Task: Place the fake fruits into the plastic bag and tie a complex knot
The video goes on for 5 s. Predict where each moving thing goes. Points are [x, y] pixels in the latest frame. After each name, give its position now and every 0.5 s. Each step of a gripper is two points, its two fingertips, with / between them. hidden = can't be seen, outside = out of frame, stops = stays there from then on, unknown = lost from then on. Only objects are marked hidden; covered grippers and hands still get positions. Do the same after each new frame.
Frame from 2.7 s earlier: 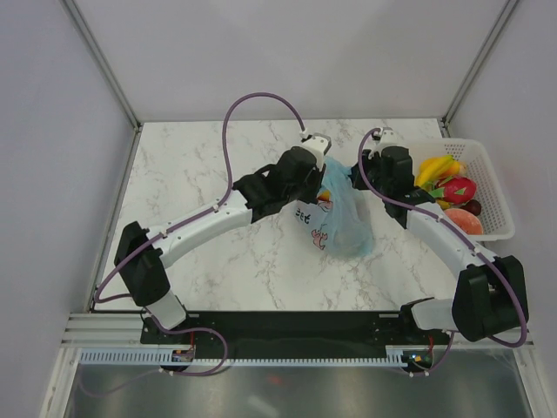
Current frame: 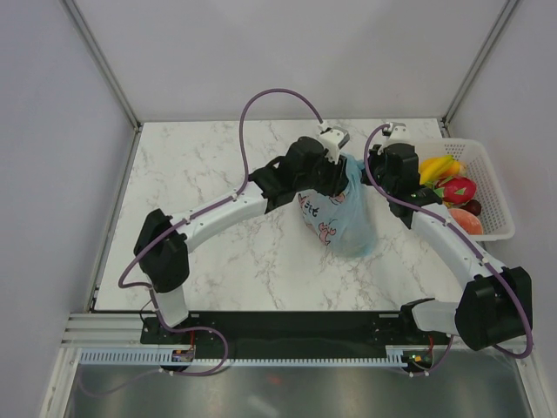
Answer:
left gripper: [347, 181]/[344, 187] [339, 182]/[336, 185] [336, 183]/[333, 186] [337, 184]/[334, 187] [337, 185]/[334, 187] [336, 185]/[334, 187] [335, 184]/[333, 187] [331, 182]/[329, 185] [327, 181]/[325, 183] [321, 179]/[319, 182] [313, 178]/[310, 182]
right gripper: [362, 171]/[363, 175] [364, 169]/[365, 173] [365, 167]/[366, 174] [366, 165]/[368, 177] [357, 163]/[369, 178] [352, 162]/[364, 179] [351, 162]/[359, 178] [356, 161]/[361, 172] [361, 160]/[363, 166] [358, 154]/[366, 165] [351, 151]/[366, 168]

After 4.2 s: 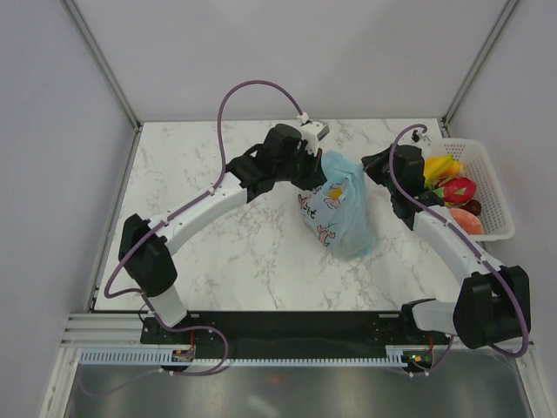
light blue printed plastic bag: [338, 207] [334, 208] [329, 210] [322, 214] [315, 217] [308, 221] [301, 224] [294, 228] [288, 231] stops
left gripper: [326, 180]/[324, 183] [319, 178]/[316, 182] [310, 178]/[306, 182] [301, 180]/[296, 184] [293, 181]/[286, 186] [284, 182]/[275, 188] [275, 183]/[265, 189] [266, 185]/[254, 191] [259, 187]/[246, 193] [269, 191]/[257, 198] [286, 189]/[277, 196]
right gripper: [362, 159]/[364, 165] [356, 151]/[368, 166] [349, 153]/[363, 170] [343, 161]/[355, 175] [336, 168]/[346, 180] [330, 176]/[338, 185] [324, 183]/[329, 190] [317, 191]/[321, 195] [313, 197]/[314, 199] stops

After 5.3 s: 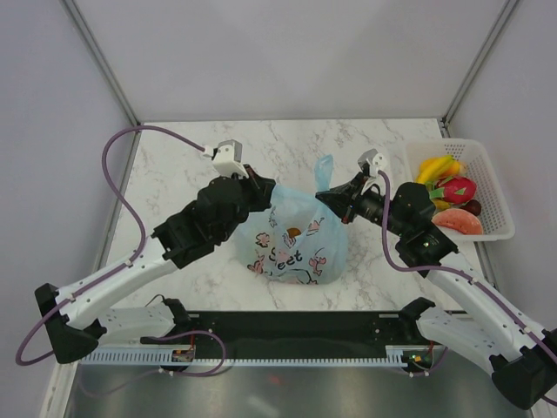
light blue printed plastic bag: [291, 233] [287, 221] [307, 217] [318, 216] [317, 211] [308, 203] [305, 200] [301, 203] [298, 204] stops
brown fake kiwi: [292, 236] hidden [322, 210] [323, 209] [322, 208] [312, 209] hidden hidden hidden hidden hidden
left gripper: [276, 183]/[272, 185] [251, 179]/[249, 182] [254, 187]/[250, 194] [262, 190]/[258, 198] [261, 182]/[258, 187] [250, 177]/[246, 181] [246, 176]/[242, 179] [257, 171]/[249, 174] [286, 156]/[268, 159] [315, 142]/[287, 144] [341, 164]/[318, 165]
right gripper: [315, 194]/[317, 197] [329, 181]/[331, 184] [330, 180]/[348, 174] [333, 177]/[355, 170] [347, 163]/[361, 163] [363, 144]/[369, 148] [369, 137]/[372, 140] [365, 139]/[367, 141] [359, 139]/[361, 142] [353, 140]/[355, 143] [354, 140]/[356, 143]

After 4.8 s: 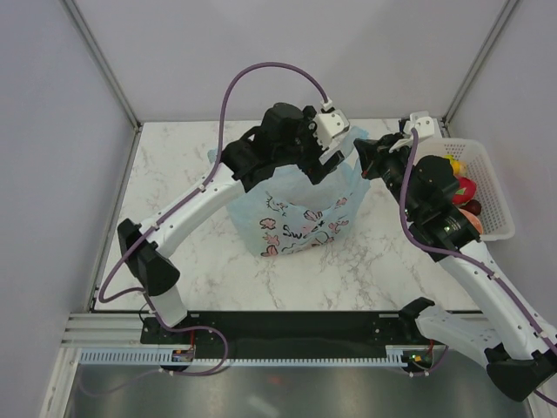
left gripper: [342, 157]/[317, 160] [341, 175]/[320, 171] [341, 195]/[325, 184] [350, 218]/[336, 202] [349, 216]/[338, 204] [345, 211]/[338, 202] [341, 205]/[337, 200] [339, 202]/[337, 199] [339, 202]/[337, 199] [340, 208]/[333, 201] [339, 190]/[327, 184]
right gripper: [354, 140]/[356, 143] [353, 140]/[355, 143] [352, 140]/[354, 142] [351, 137]/[354, 140] [356, 138]/[359, 142] [347, 156]/[353, 169] [338, 174]/[347, 196] [328, 183]/[340, 211] [325, 180]/[336, 203] [329, 178]/[334, 187] [333, 178]/[335, 182]

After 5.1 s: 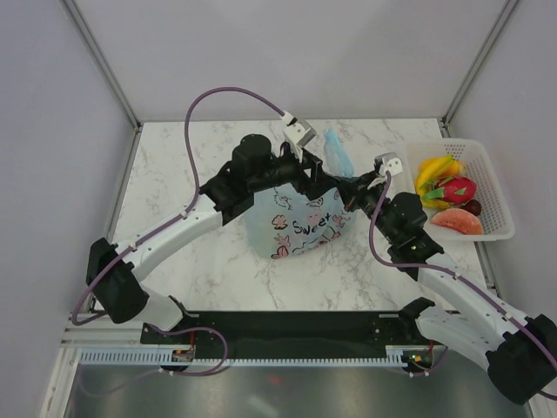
left gripper: [339, 183]/[326, 178] [348, 171]/[335, 167] [347, 168]/[340, 165] [347, 166]/[345, 164] [348, 166]/[346, 164] [344, 162]/[342, 160] [344, 163]/[342, 161] [343, 164]/[341, 162] [319, 175]/[313, 176] [294, 185]/[283, 190] [285, 196]/[271, 202]
right gripper: [334, 179]/[336, 182] [334, 179]/[336, 183] [332, 179]/[334, 182] [329, 180]/[333, 187] [322, 181]/[334, 208] [318, 179]/[326, 206] [322, 178]/[320, 201] [331, 176]/[332, 189] [336, 177]/[338, 185] [341, 177]/[344, 181] [342, 178]/[345, 180]

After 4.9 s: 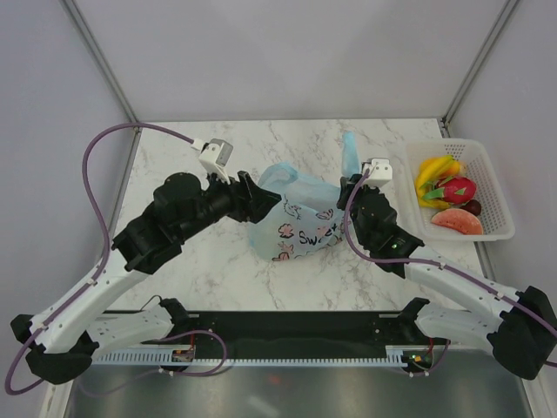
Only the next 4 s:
light blue printed plastic bag: [301, 212] [303, 212] [302, 211] [302, 211] [306, 208] [309, 204] [313, 201] [318, 207] [323, 214]
left gripper: [281, 197]/[267, 203] [310, 190]/[297, 197] [311, 174]/[295, 179] [305, 173]/[290, 178] [296, 166]/[285, 170] [286, 159]/[280, 162] [277, 152]/[275, 154] [274, 169]/[266, 166] [272, 188]/[256, 178]
right gripper: [342, 178]/[346, 179] [341, 179]/[345, 180] [343, 177]/[346, 179] [343, 177]/[346, 179] [352, 175]/[355, 177] [361, 174]/[365, 176] [370, 172]/[374, 174] [373, 177]/[376, 179] [375, 183]/[378, 184]

